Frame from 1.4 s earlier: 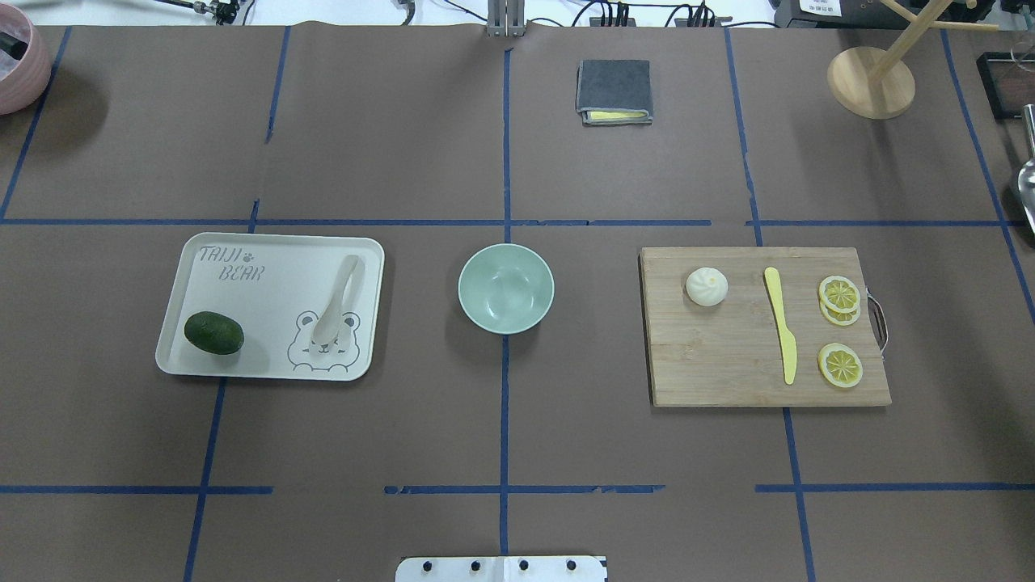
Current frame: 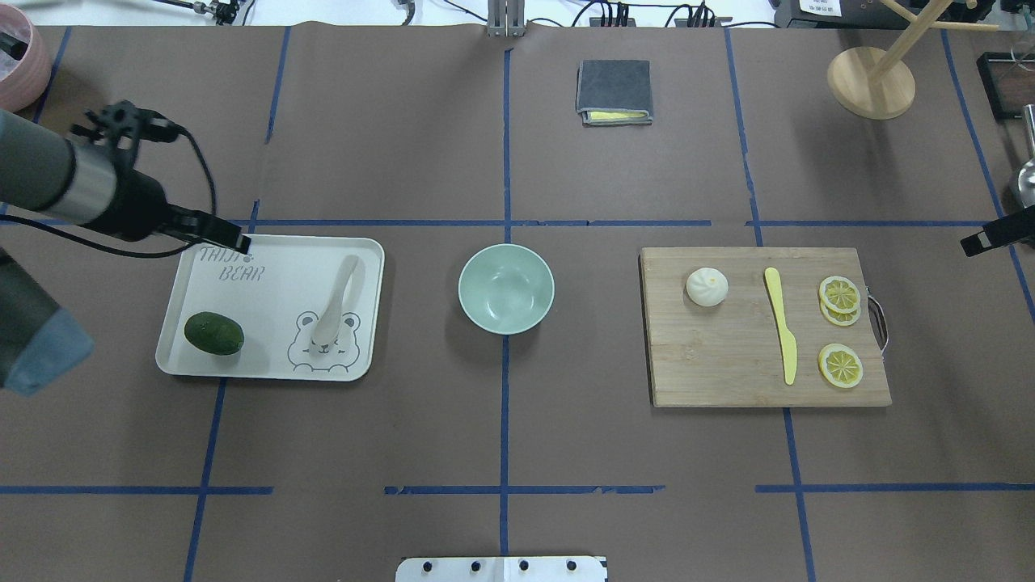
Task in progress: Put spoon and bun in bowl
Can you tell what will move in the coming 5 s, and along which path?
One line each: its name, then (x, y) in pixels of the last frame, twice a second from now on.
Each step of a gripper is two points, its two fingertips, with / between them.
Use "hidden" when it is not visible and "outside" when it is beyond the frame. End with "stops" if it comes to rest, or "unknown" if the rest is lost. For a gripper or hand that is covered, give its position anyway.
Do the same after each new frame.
white ceramic spoon: (335, 302) (335, 302) (335, 302) (335, 302) (335, 302) (335, 302) (365, 291) (425, 269) (504, 253) (509, 262) (509, 272)
robot's left gripper: (197, 236)/(248, 247) (286, 263)/(338, 274) (309, 278)/(358, 290) (317, 283)/(360, 295) (326, 282)/(362, 293) (339, 284)/(357, 289) (355, 276)/(364, 278) (434, 246)/(443, 248) (514, 229)/(524, 230) (513, 245)/(523, 246) (487, 255)/(513, 259)
robot's right gripper: (964, 249)/(1014, 237) (957, 253)/(1006, 240) (954, 260)/(1003, 247) (955, 261)/(1003, 249) (955, 262)/(1004, 249) (956, 263)/(1005, 251) (956, 263)/(1005, 251) (956, 263)/(1004, 251) (955, 264)/(1003, 252) (953, 266)/(1001, 253) (932, 275)/(980, 263)

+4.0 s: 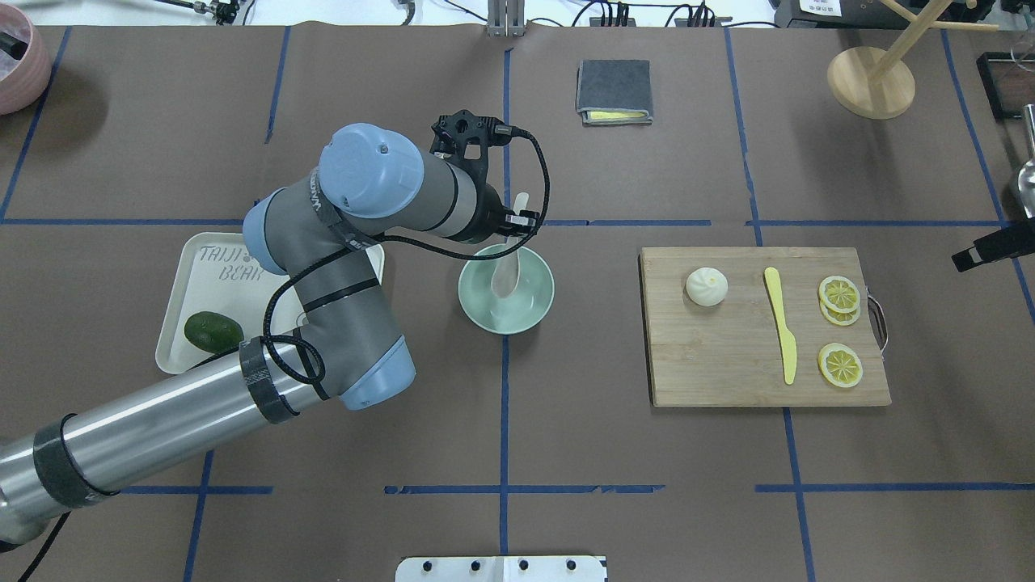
white ceramic spoon: (509, 252) (509, 263) (509, 273) stops
white round bun: (707, 286) (707, 286) (707, 286) (707, 286) (707, 286) (703, 286) (695, 285) (677, 283) (582, 290) (501, 302) (503, 303)
robot's left gripper: (514, 228)/(524, 230) (512, 246)/(522, 248) (481, 255)/(513, 260) (381, 223)/(429, 229) (289, 189)/(337, 195) (282, 185)/(330, 192) (280, 184)/(330, 191) (279, 182)/(330, 189) (240, 178)/(291, 187) (225, 171)/(276, 181) (226, 171)/(277, 182)
robot's right gripper: (955, 264)/(1003, 252) (952, 266)/(1000, 254) (926, 275)/(975, 265) (776, 278)/(831, 279) (687, 286)/(745, 286) (680, 286)/(738, 286) (683, 287)/(720, 288) (672, 281)/(681, 282) (541, 287)/(549, 289) (488, 295)/(494, 297) (475, 279)/(513, 291)

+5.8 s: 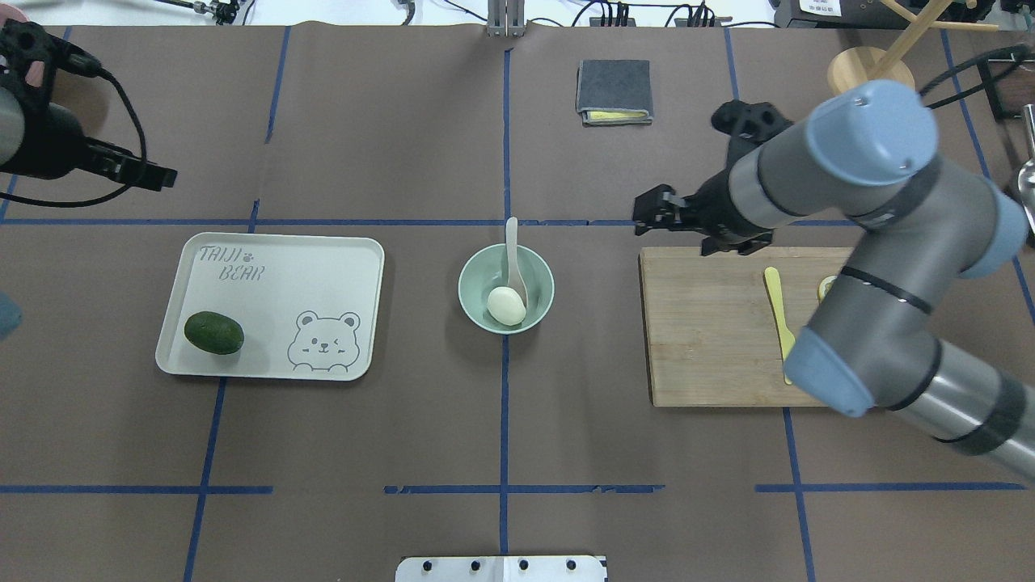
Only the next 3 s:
robot's left gripper: (112, 154)/(170, 179) outside outside outside outside outside outside
robot's right gripper: (640, 230)/(700, 248) (877, 227)/(939, 225) outside outside outside stops

